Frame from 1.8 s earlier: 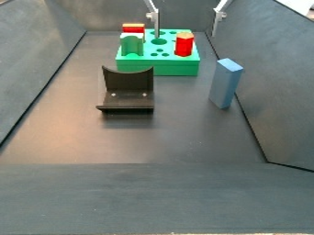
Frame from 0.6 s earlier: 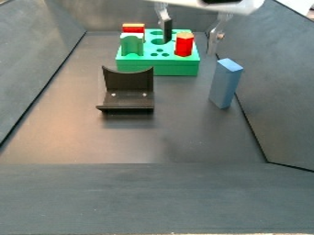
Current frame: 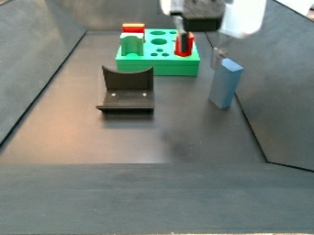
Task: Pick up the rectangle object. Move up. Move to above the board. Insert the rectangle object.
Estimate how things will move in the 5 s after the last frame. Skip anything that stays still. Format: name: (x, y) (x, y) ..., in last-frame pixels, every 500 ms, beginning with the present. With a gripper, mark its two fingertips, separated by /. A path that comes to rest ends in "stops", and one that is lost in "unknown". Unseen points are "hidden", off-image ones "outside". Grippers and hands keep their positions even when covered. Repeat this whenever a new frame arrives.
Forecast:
blue rectangular block: (226, 83) (226, 83) (226, 83) (227, 84) (228, 84) (228, 76) (230, 65) (231, 44) (230, 20) (233, 0) hidden
gripper: (186, 53)/(214, 67) (207, 58)/(234, 73) (215, 68)/(239, 85) (225, 78)/(235, 86) (224, 77)/(235, 84) (222, 74)/(232, 81) (226, 60)/(238, 67) (226, 42)/(238, 49) (230, 12)/(242, 17) outside outside

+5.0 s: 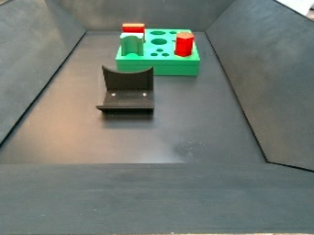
blue rectangular block: hidden hidden hidden hidden hidden hidden hidden (147, 0) (142, 5) (135, 11) (134, 15)
gripper: outside outside outside outside outside outside outside outside outside (127, 6)/(138, 6) (127, 10)/(138, 10)

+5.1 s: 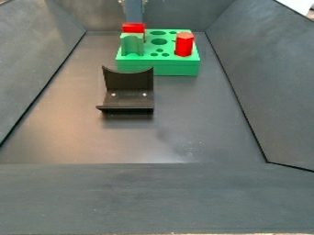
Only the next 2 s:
blue rectangular block: (134, 16) (136, 19) (136, 19) (136, 21) (136, 23)
gripper: (128, 11)/(139, 11) (130, 13)/(141, 13) (131, 13)/(142, 14) (130, 13)/(141, 13) (131, 23)/(142, 22)

